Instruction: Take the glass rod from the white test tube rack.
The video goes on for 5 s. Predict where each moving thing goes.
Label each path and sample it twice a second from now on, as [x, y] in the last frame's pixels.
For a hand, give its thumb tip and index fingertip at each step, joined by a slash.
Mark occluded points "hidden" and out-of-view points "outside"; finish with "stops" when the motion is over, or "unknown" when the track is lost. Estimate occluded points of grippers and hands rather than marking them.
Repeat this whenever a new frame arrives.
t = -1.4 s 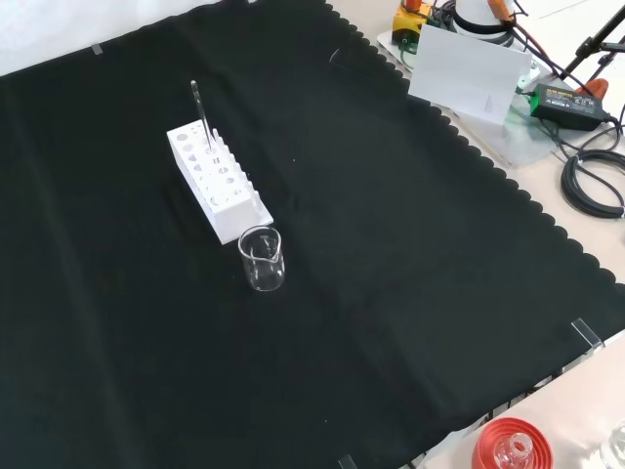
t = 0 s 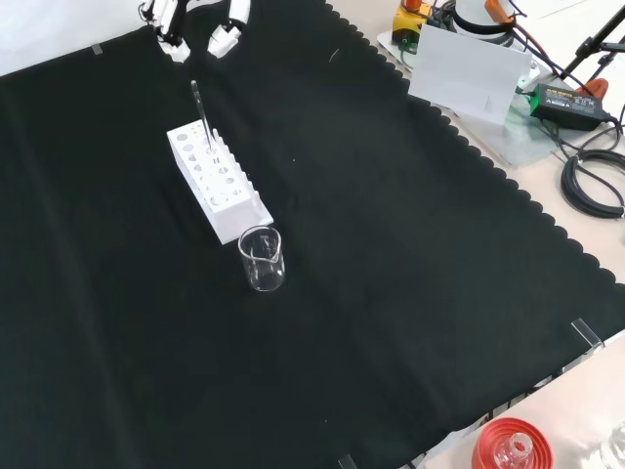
clear glass rod: [207, 132] [207, 132] [207, 132] [207, 132] [207, 132] [207, 132] [207, 132] [207, 132] [206, 132] [206, 120] [207, 106]
white and black robot hand: [214, 52]/[184, 57] [211, 67]/[181, 73] [211, 82]/[180, 89] [217, 94]/[187, 102] [216, 101]/[188, 110] [213, 103]/[189, 112] [211, 105]/[191, 113] [209, 103]/[193, 111] [206, 104]/[194, 109] [206, 90]/[195, 94] [207, 71]/[196, 75]

